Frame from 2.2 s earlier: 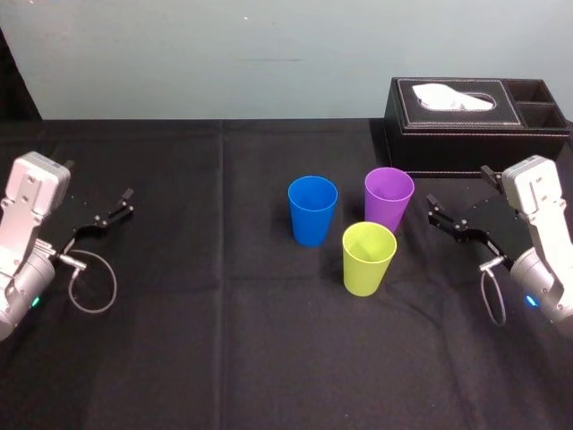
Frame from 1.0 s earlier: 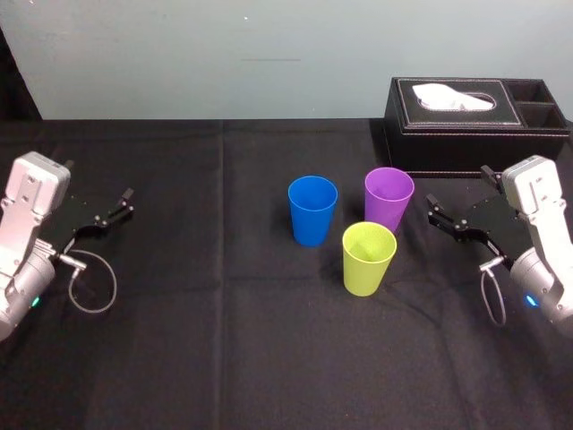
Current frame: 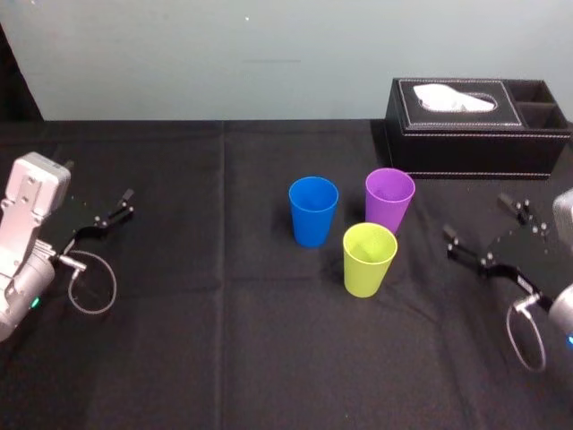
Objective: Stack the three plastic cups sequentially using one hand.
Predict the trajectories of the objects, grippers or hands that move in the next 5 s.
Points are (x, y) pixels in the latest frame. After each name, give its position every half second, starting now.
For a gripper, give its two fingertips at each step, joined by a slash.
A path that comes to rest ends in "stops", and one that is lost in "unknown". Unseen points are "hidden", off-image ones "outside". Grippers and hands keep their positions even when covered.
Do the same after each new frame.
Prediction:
lime green plastic cup: (368, 258) (368, 258) (368, 258) (368, 258) (368, 258) (367, 258) (365, 256) (363, 250) (351, 217) (338, 184) (321, 170)
robot's right gripper: (446, 228)/(497, 200) (423, 289)/(469, 257) (388, 297)/(431, 267) (368, 285)/(412, 257) (352, 272)/(395, 245) (339, 265)/(383, 239) (332, 263)/(375, 238) (336, 260)/(370, 240) (337, 242)/(369, 223) (312, 192)/(346, 172) (281, 165)/(315, 147)

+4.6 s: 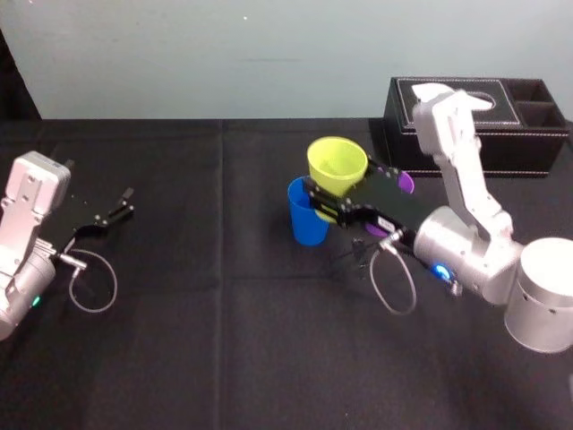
lime green plastic cup: (336, 177) (317, 168) (308, 164) (311, 167) (311, 169) (311, 177) (312, 189) (312, 200) stops
robot's right gripper: (304, 179)/(338, 159) (278, 166)/(312, 148) (279, 165)/(313, 148) (284, 166)/(318, 150) (283, 168)/(316, 153) (281, 172)/(318, 155) (281, 168)/(327, 148) (331, 182)/(378, 159) (387, 240)/(432, 217) (374, 234)/(420, 215) (366, 219)/(411, 203)

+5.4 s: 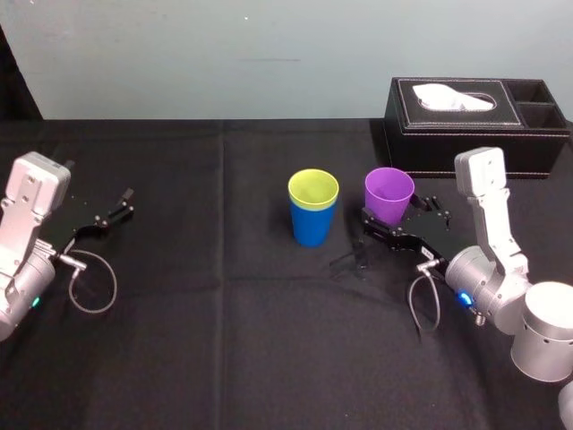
purple plastic cup: (387, 201) (387, 201) (387, 200) (388, 200) (387, 191) (383, 155) (364, 144) (341, 140) (328, 142) (322, 149) (317, 155)
robot's right gripper: (365, 211)/(410, 197) (361, 204)/(406, 190) (358, 201)/(403, 187) (362, 200)/(400, 188) (363, 191)/(396, 180) (358, 153)/(393, 140) (333, 133)/(367, 118) (309, 137)/(344, 119) (300, 151)/(333, 132) (295, 156)/(328, 137) (291, 159)/(323, 141)

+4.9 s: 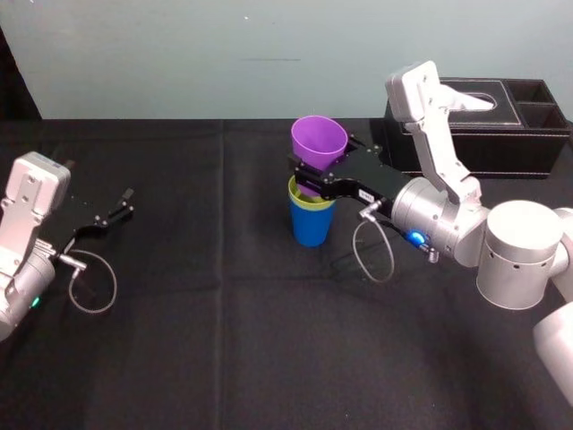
purple plastic cup: (317, 154) (316, 158) (314, 161) (314, 172) (313, 181) (313, 187) (313, 194) stops
robot's right gripper: (292, 158)/(324, 140) (290, 162)/(322, 144) (290, 165)/(322, 147) (290, 176)/(322, 159) (289, 183)/(321, 165) (284, 187)/(327, 162) (300, 169)/(345, 148) (361, 179)/(410, 168) (371, 209)/(421, 198) stops

